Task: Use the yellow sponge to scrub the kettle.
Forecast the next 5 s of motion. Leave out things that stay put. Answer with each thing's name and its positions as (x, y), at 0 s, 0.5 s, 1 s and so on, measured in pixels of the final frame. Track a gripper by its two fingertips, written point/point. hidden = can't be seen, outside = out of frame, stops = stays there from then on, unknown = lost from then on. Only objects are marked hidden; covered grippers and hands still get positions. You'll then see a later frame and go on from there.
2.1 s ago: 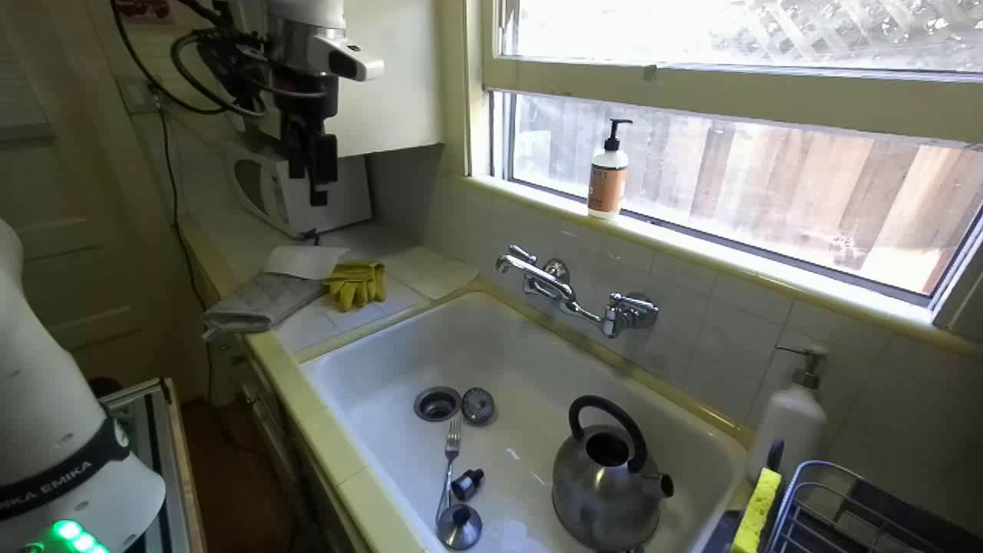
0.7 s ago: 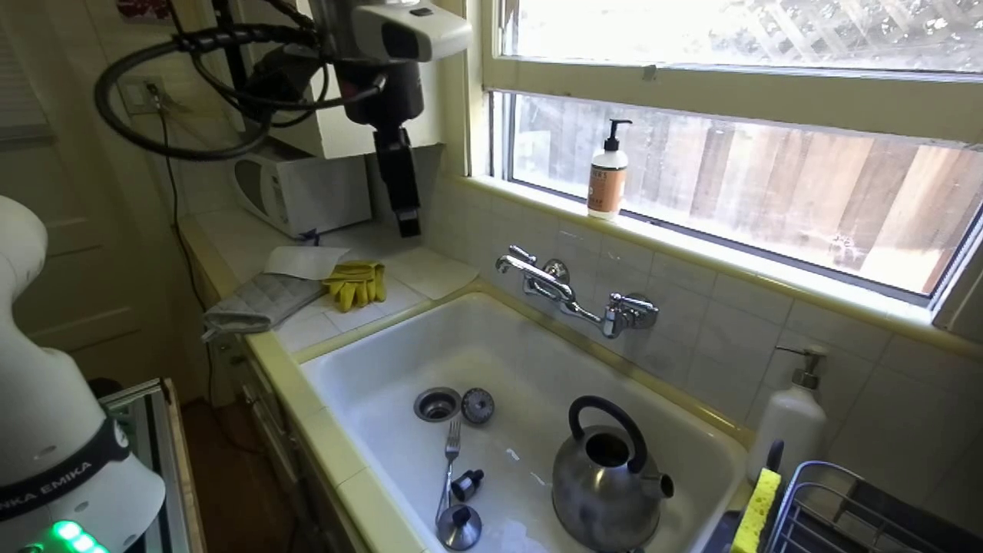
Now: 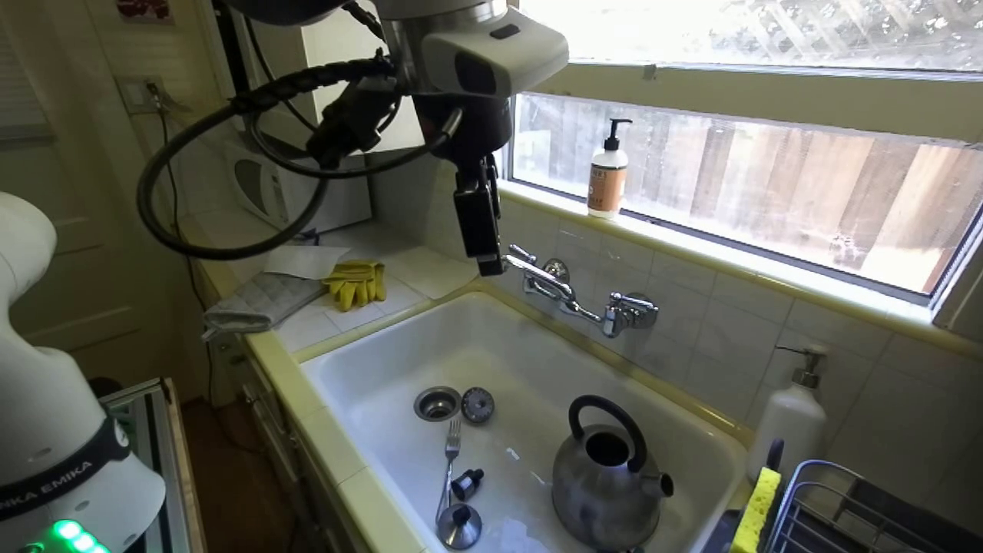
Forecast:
gripper: (493, 274)/(491, 224) (508, 291)/(506, 236) (575, 370)/(551, 297) (609, 396)/(575, 324) (652, 408)/(594, 344) (707, 447)/(623, 395) (744, 486)/(652, 435) (769, 503)/(684, 445) (783, 516)/(710, 456) (775, 521)/(746, 498) (769, 518)/(765, 515)

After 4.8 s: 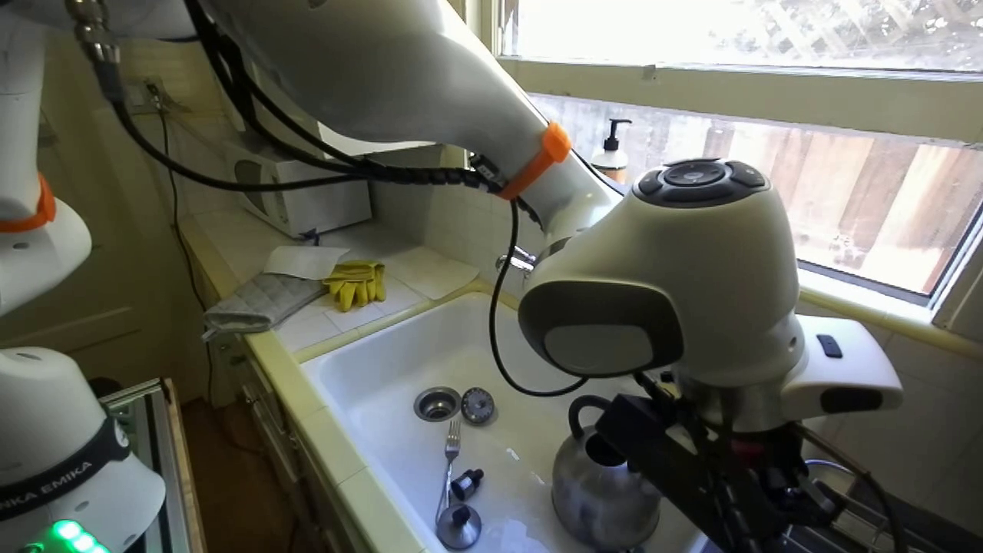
yellow sponge: hidden hidden (759, 538) (702, 463) (614, 429) (563, 408) (553, 406) (545, 403) (543, 417) (543, 436) (561, 425)
gripper: (768, 517)/(764, 514) (774, 519)/(771, 516) (807, 482)/(803, 479) (736, 419)/(732, 417) (642, 391)/(640, 389) (588, 378)/(586, 376) (571, 379)/(569, 377) (560, 372)/(558, 371) (559, 383)/(557, 382) (554, 407)/(552, 406) (565, 409)/(563, 408)

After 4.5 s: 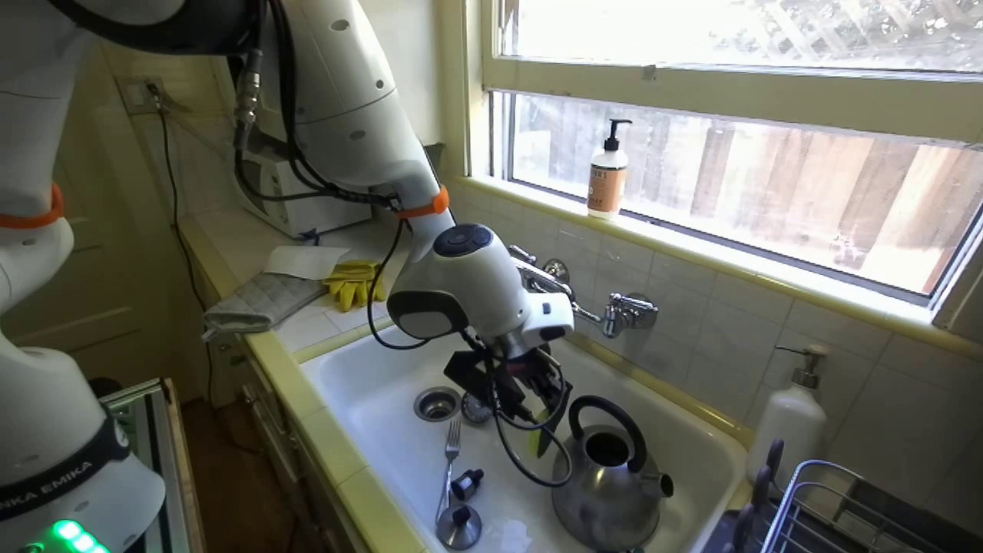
yellow sponge: (542, 436) (560, 425) (578, 414) (595, 413) (610, 432) (625, 451) (634, 462) hidden hidden (559, 547) (559, 547)
gripper: (554, 406)/(553, 405) (563, 410)/(562, 409) (589, 388)/(587, 387) (620, 393)/(618, 392) (648, 414)/(646, 413) (643, 437)/(641, 435) (639, 450)/(637, 449) (629, 414)/(628, 412) (606, 382)/(605, 381) (591, 381)/(590, 380) (601, 501)/(579, 466)

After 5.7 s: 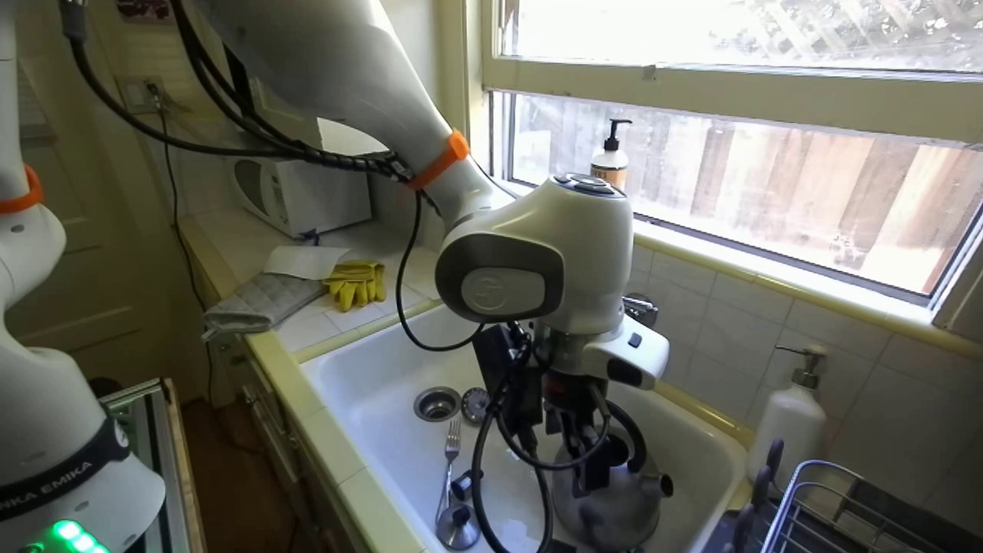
gripper: (581, 493)/(554, 436) (563, 507)/(542, 448) (534, 536)/(533, 475) outside/(551, 517) outside/(557, 538) outside/(571, 539) outside/(575, 551) outside outside/(592, 538) outside/(586, 535) outside/(585, 537)

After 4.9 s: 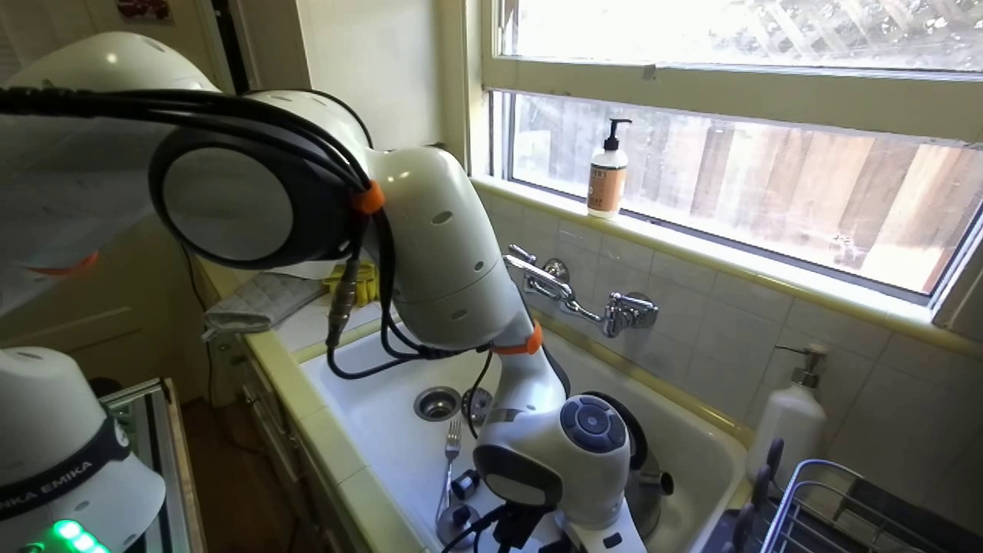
gripper: outside/(586, 536) outside/(584, 543) outside outside outside/(591, 548) (592, 509)/(591, 498) (610, 472)/(607, 461) (623, 437)/(619, 427) (639, 436)/(635, 427) (643, 427)/(639, 418) (634, 416)/(630, 407)

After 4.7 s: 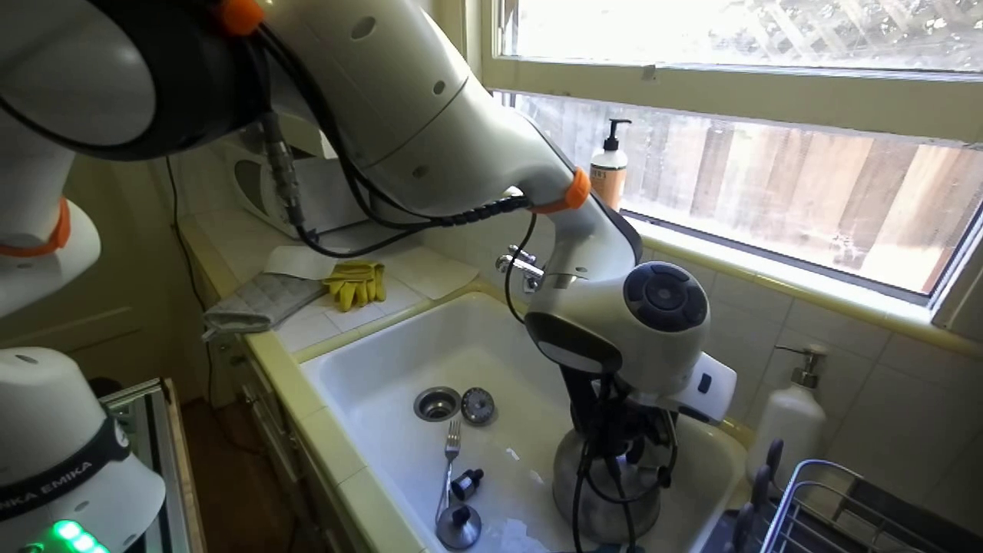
yellow sponge: hidden hidden hidden hidden (541, 390) (535, 402) (527, 418) (524, 426) (528, 419) (531, 410) (534, 402)
steel kettle with black handle: (608, 475) (595, 469) (589, 464) (585, 461) stops
gripper: (641, 422)/(637, 413) (623, 411)/(618, 402) (599, 392)/(594, 384) (581, 380)/(575, 375) (560, 380)/(553, 376) (537, 388)/(530, 385) (528, 409)/(521, 405) (532, 418)/(525, 415) (537, 411)/(531, 408) (541, 401)/(535, 397) (547, 392)/(540, 388)

